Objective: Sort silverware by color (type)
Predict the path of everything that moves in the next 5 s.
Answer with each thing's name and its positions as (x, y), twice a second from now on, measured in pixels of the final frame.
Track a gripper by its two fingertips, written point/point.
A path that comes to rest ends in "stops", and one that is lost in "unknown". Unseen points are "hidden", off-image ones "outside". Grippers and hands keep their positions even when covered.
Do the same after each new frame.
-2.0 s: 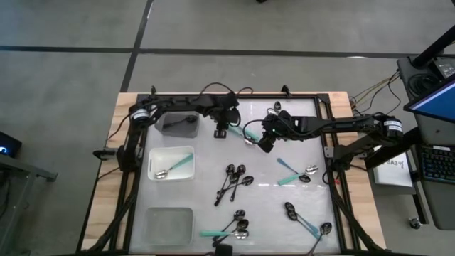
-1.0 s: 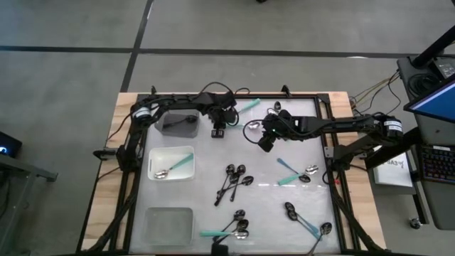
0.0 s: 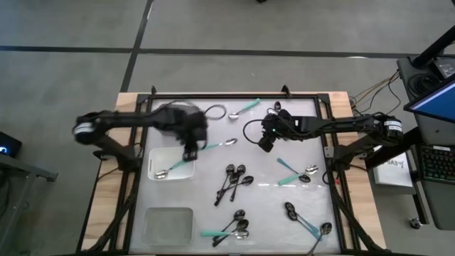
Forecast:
teal-handled silver spoon: (219, 144) (190, 154) (178, 151) (178, 161) (176, 161) stops
robot's left gripper: (196, 149)/(196, 151) (168, 162)/(168, 164) (160, 163)/(161, 166) (175, 160)/(177, 166) (204, 149)/(206, 154) (219, 158)/(221, 163) (222, 167)/(225, 172) (223, 171)/(226, 175) (225, 177)/(228, 182) (224, 179)/(224, 179) (227, 171)/(227, 171)

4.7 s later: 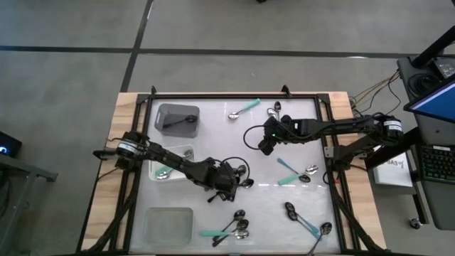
black spoon: (227, 181) hidden hidden hidden hidden hidden (181, 124) stops
robot's left gripper: (224, 179)/(224, 179) (223, 156)/(223, 156) (199, 120)/(199, 120) (183, 110)/(183, 110) (183, 116)/(183, 116) (183, 112)/(183, 114) (205, 119)/(206, 122) (221, 169)/(222, 172) (209, 211)/(208, 214) (204, 223)/(204, 226) (218, 226)/(217, 230)
robot's right gripper: (265, 137)/(268, 133) (265, 136)/(268, 132) (265, 136)/(268, 131) (263, 134)/(267, 130) (261, 125)/(265, 121) (262, 125)/(265, 120) (262, 125)/(265, 121) (261, 129)/(264, 124) (264, 136)/(268, 132) stops

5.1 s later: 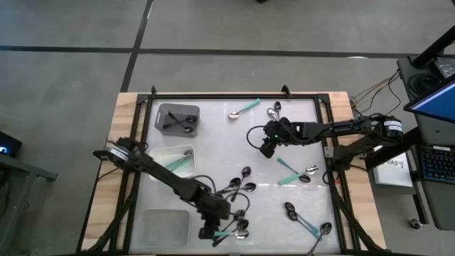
teal-handled silver spoon: (225, 234) (224, 234) (223, 233) (223, 232) (223, 230) (220, 221) (204, 182) (178, 156) (173, 154) (181, 156) (182, 156)
robot's left gripper: (219, 228)/(218, 232) (219, 230)/(218, 234) (216, 233)/(215, 237) (217, 229)/(216, 233) (216, 232)/(215, 234) (214, 223)/(213, 225) (191, 172)/(191, 174) (169, 155)/(170, 157) (168, 154)/(171, 159) (199, 158)/(201, 163) (205, 167)/(206, 172)

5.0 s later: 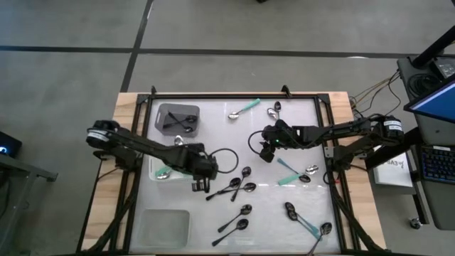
black spoon: (225, 189) (225, 189) (225, 189) (225, 189) (224, 186) (224, 184) (224, 183) (224, 175) hidden hidden hidden
robot's left gripper: (205, 167)/(206, 172) (221, 183)/(222, 187) (223, 190)/(223, 193) (224, 189)/(224, 192) (225, 182)/(225, 186) (225, 182)/(225, 186) (225, 183)/(225, 183) (227, 178)/(227, 178) (218, 141)/(218, 141) (182, 113)/(182, 113) (177, 114)/(178, 115)

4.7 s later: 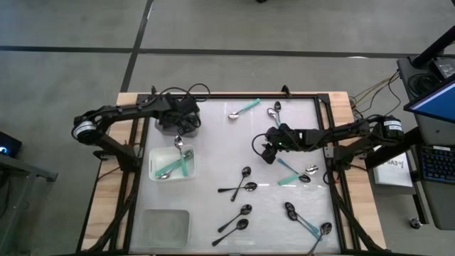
teal-handled silver spoon: (182, 156) (181, 156) (180, 157) (179, 158) (178, 159) (177, 160) (174, 161) (170, 164) stops
robot's left gripper: (177, 114)/(177, 114) (177, 115)/(178, 116) (184, 130)/(185, 131) (182, 142)/(183, 143) (170, 144)/(172, 146) (179, 148)/(180, 150) (175, 153)/(176, 155) (180, 165)/(181, 166) (218, 173)/(218, 175) (238, 188)/(238, 190) (233, 200)/(233, 202)

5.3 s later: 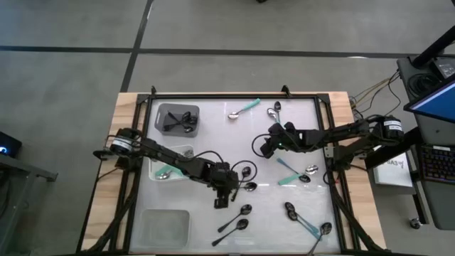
black spoon: (238, 188) (238, 188) (238, 187) (238, 187) (239, 186) (239, 186) (239, 186) (239, 185) (238, 178) (232, 165) (201, 125)
robot's left gripper: (232, 191)/(232, 192) (232, 186)/(232, 188) (230, 190)/(230, 192) (230, 191)/(230, 195) (231, 186)/(231, 192) (235, 183)/(235, 189) (236, 179)/(235, 184) (236, 181)/(235, 184) (236, 182)/(236, 182) (229, 166)/(229, 166) (199, 128)/(199, 128)

